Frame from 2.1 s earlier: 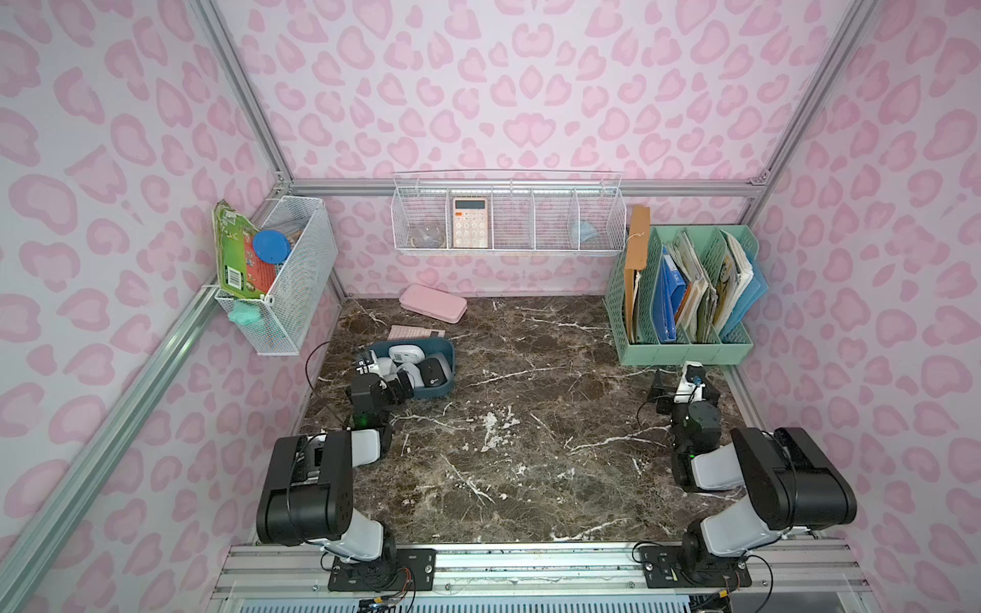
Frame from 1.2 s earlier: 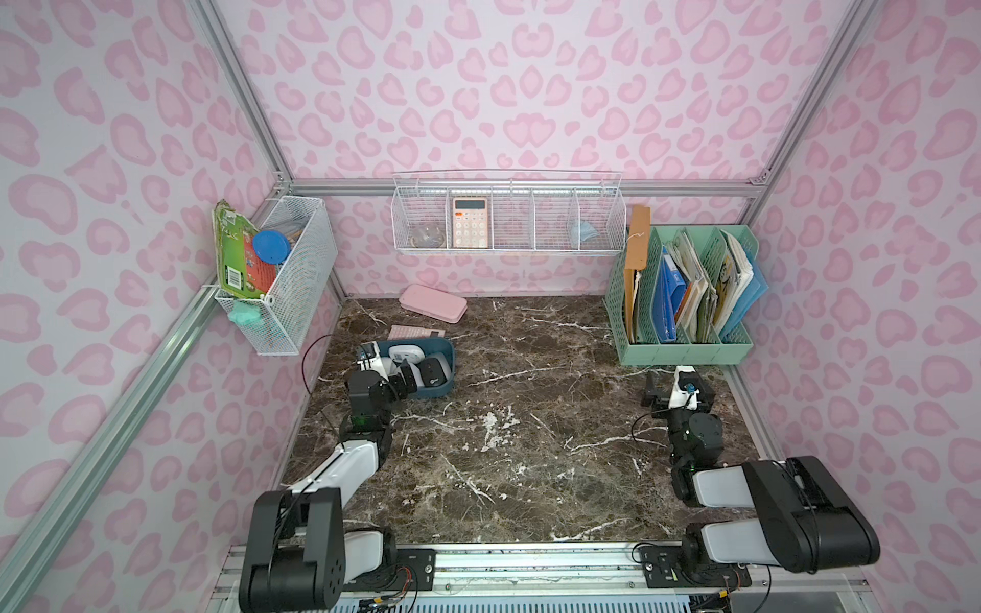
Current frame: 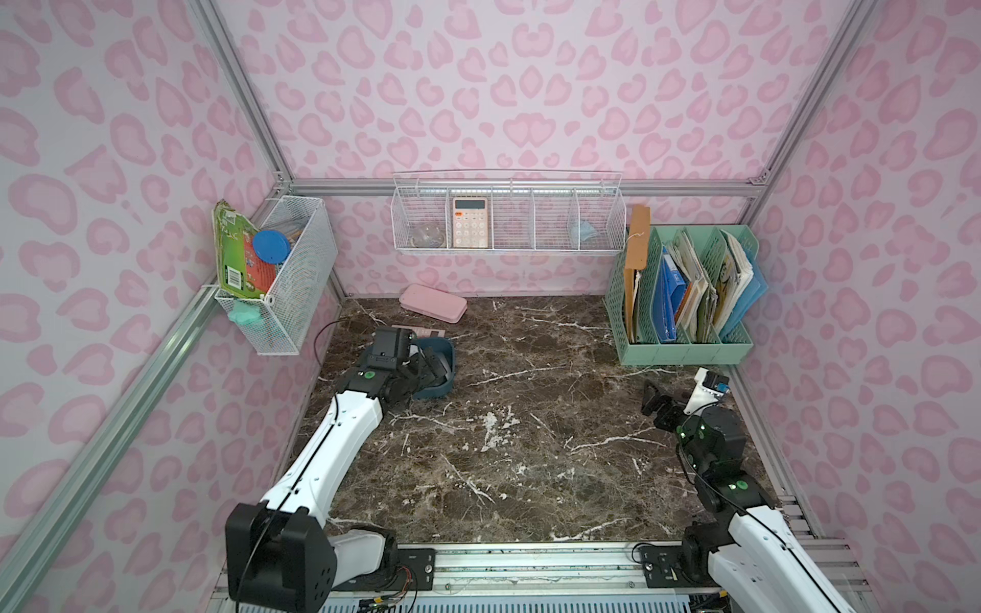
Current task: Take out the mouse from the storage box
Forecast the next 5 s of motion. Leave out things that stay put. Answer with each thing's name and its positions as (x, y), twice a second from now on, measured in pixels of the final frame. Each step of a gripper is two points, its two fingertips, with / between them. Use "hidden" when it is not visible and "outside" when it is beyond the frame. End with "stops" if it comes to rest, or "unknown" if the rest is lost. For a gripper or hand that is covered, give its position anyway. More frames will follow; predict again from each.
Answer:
teal storage box: (411, 369) (408, 369) (412, 372) (419, 376) (456, 389) (469, 392) (468, 391) (478, 390) (496, 388) (511, 386) (520, 389)
black mouse: (432, 372) hidden hidden hidden hidden (493, 400) (492, 398) (502, 397) (521, 394) (537, 392) (546, 396)
silver mouse: hidden hidden hidden hidden hidden (452, 406) (451, 405) (461, 403) (481, 401) (497, 399) (506, 402)
flat lavender-white mouse: hidden hidden hidden hidden (469, 400) (470, 398) (468, 397) (478, 395) (498, 393) (514, 391) (523, 396)
slim white mouse: hidden hidden hidden hidden hidden hidden (466, 374) (476, 373) (494, 371) (509, 368) (518, 373)
rounded white mouse: hidden hidden hidden hidden hidden hidden (437, 389) (448, 389) (467, 387) (482, 385) (489, 389)
grey mouse: (441, 366) hidden hidden hidden hidden hidden (500, 391) (510, 389) (528, 386) (542, 383) (549, 388)
robot's left gripper: (405, 385)/(438, 363) (434, 370)/(468, 355) (448, 375)/(480, 359) (466, 381)/(498, 368) (511, 400)/(545, 392) (436, 392)/(472, 376) (401, 401)/(430, 376) (420, 388)/(446, 365) (453, 390)/(482, 371) (470, 385)/(500, 369) (479, 392)/(511, 378)
robot's right gripper: (646, 382)/(681, 393) (606, 398)/(643, 399) (599, 404)/(635, 404) (595, 402)/(633, 401) (606, 397)/(645, 399) (593, 406)/(630, 406) (543, 405)/(578, 401) (514, 405)/(546, 401) (520, 401)/(551, 400) (529, 399)/(559, 398) (537, 409)/(568, 407)

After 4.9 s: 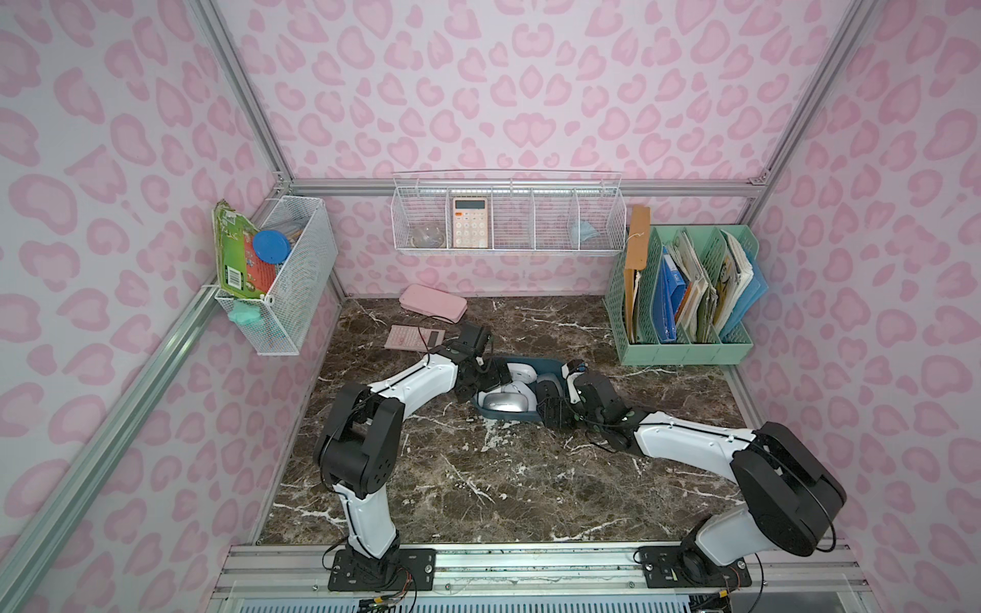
black mouse: (546, 395) (549, 397) (547, 398) hidden hidden hidden hidden hidden hidden (539, 468) (543, 469)
robot's left gripper: (478, 390)/(510, 377) (476, 399)/(508, 385) (426, 423)/(463, 410) (415, 422)/(452, 411) (413, 420)/(451, 409) (412, 420)/(450, 408) (412, 420)/(450, 408) (406, 420)/(444, 407) (388, 426)/(426, 409) (388, 428)/(426, 411) (396, 426)/(434, 411)
robot's right gripper: (536, 408)/(567, 406) (551, 404)/(584, 403) (538, 396)/(570, 387) (533, 395)/(564, 385) (533, 398)/(563, 388) (536, 398)/(559, 391) (533, 387)/(555, 380) (515, 401)/(538, 391) (506, 454)/(528, 441) (527, 468)/(550, 457) (526, 454)/(556, 442)

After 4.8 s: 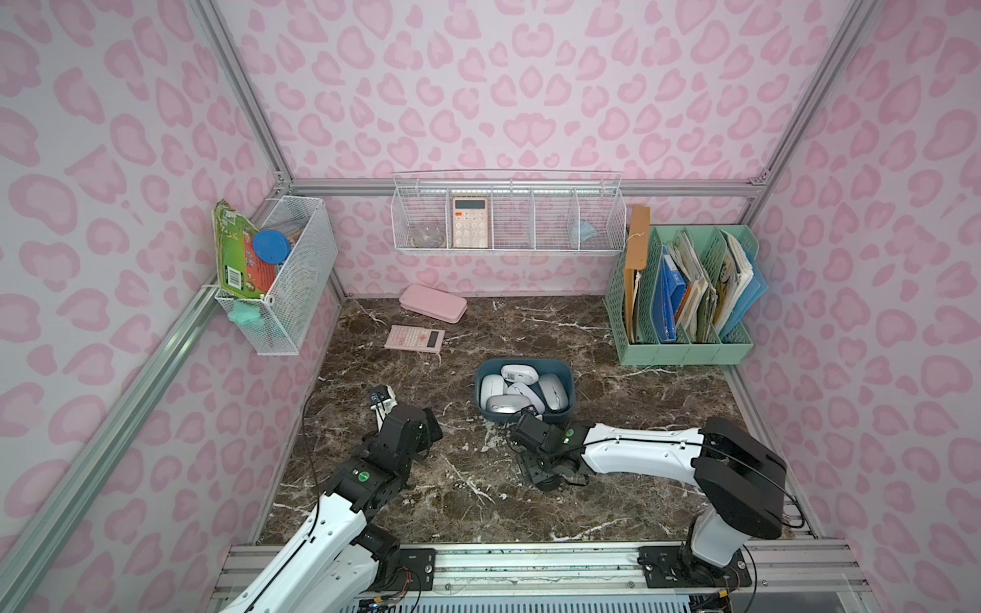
robot's left gripper: (389, 428)/(428, 411) (419, 420)/(457, 410) (468, 388)/(506, 384) (489, 385)/(522, 390) (492, 389)/(518, 403) (495, 393)/(520, 408) (495, 394)/(514, 406) (499, 384)/(523, 399) (499, 391)/(520, 404) (495, 394)/(519, 409) (498, 402)/(511, 410)
robot's right gripper: (524, 467)/(553, 454) (560, 425)/(592, 417) (579, 415)/(611, 410) (584, 422)/(615, 418) (581, 425)/(610, 420) stops

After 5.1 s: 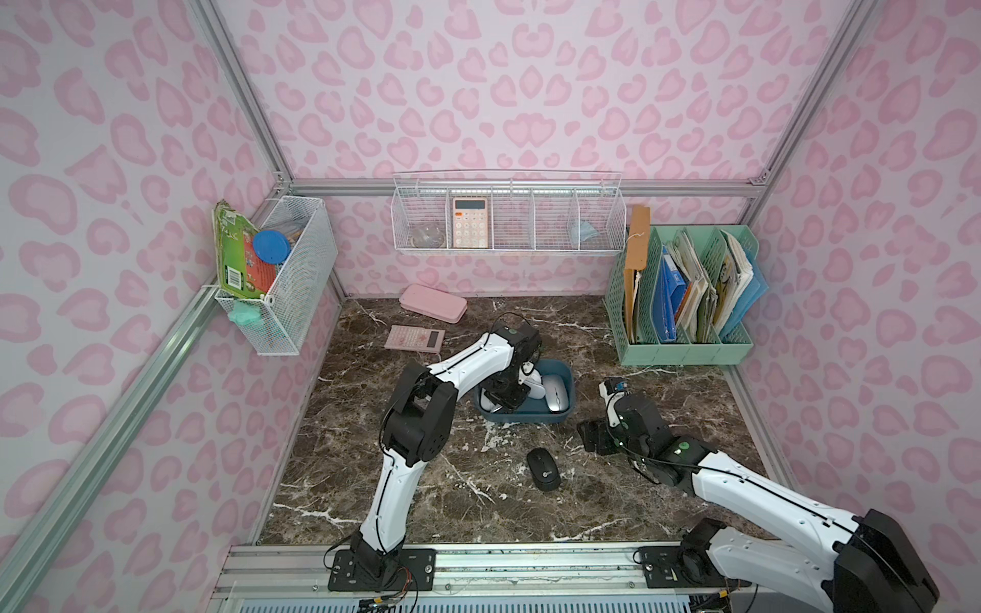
silver mouse: (504, 398) (503, 398) (500, 388) hidden hidden hidden (500, 460) stops
robot's left gripper: (500, 402)/(511, 409) (504, 392)/(513, 397) (499, 377)/(509, 380) (490, 426)/(500, 426) (495, 457)/(504, 455) (500, 462)/(509, 459) (473, 458)/(503, 451) (404, 445)/(445, 434) stops
robot's right gripper: (578, 426)/(608, 421) (577, 426)/(607, 421) (578, 424)/(607, 420) (576, 425)/(606, 420) (564, 427)/(594, 421) (559, 430)/(589, 422) (557, 426)/(588, 418) (545, 400)/(578, 389) (528, 389)/(558, 375) (514, 388)/(535, 376) (512, 395)/(529, 383)

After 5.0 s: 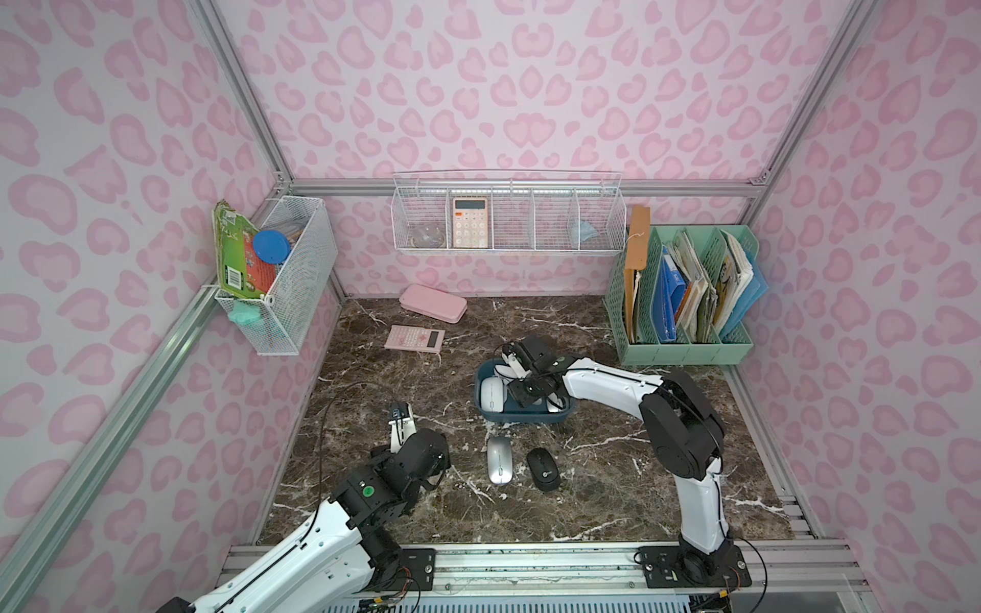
flat lavender-white mouse: (520, 383) (523, 385) (524, 380) (542, 396) (567, 429) (578, 452) (579, 466) stops
robot's left gripper: (397, 445)/(439, 436) (396, 445)/(439, 435) (397, 445)/(439, 435) (398, 443)/(439, 434) (406, 443)/(448, 437) (415, 440)/(456, 437) (449, 414)/(490, 410) (492, 391)/(525, 374) (514, 374)/(537, 353) stops
robot's right gripper: (512, 395)/(529, 383) (517, 391)/(525, 386) (517, 385)/(525, 381) (524, 376)/(533, 373) (562, 424)/(570, 423) (577, 446)/(584, 446) (572, 458)/(580, 458) (571, 449)/(587, 449) (581, 444)/(599, 441) stops

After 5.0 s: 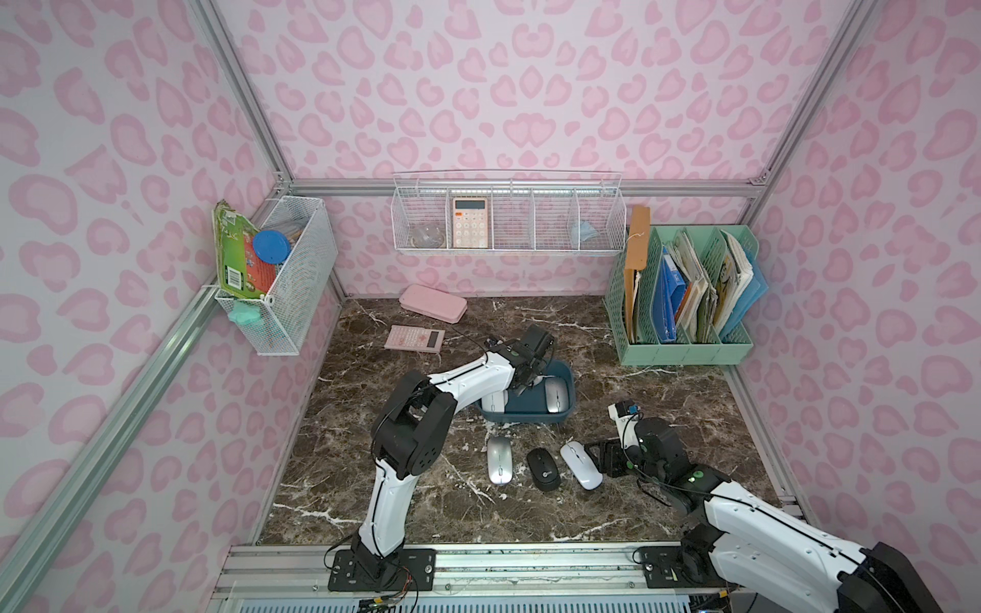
slim white mouse: hidden hidden hidden hidden hidden hidden (468, 402) (459, 434) (463, 443) stops
robot's left gripper: (518, 376)/(534, 358) (522, 381)/(535, 366) (514, 386)/(526, 372) (510, 381)/(519, 372) (512, 373)/(521, 366) (503, 385)/(513, 379) (471, 415)/(481, 409) (459, 445)/(469, 441) (469, 454)/(478, 452) stops
robot's right gripper: (585, 447)/(604, 444) (584, 448)/(603, 445) (582, 447)/(601, 444) (580, 446)/(599, 443) (579, 447)/(598, 444) (577, 442)/(596, 439) (563, 440)/(582, 436) (548, 437)/(568, 432) (549, 442)/(570, 437) stops

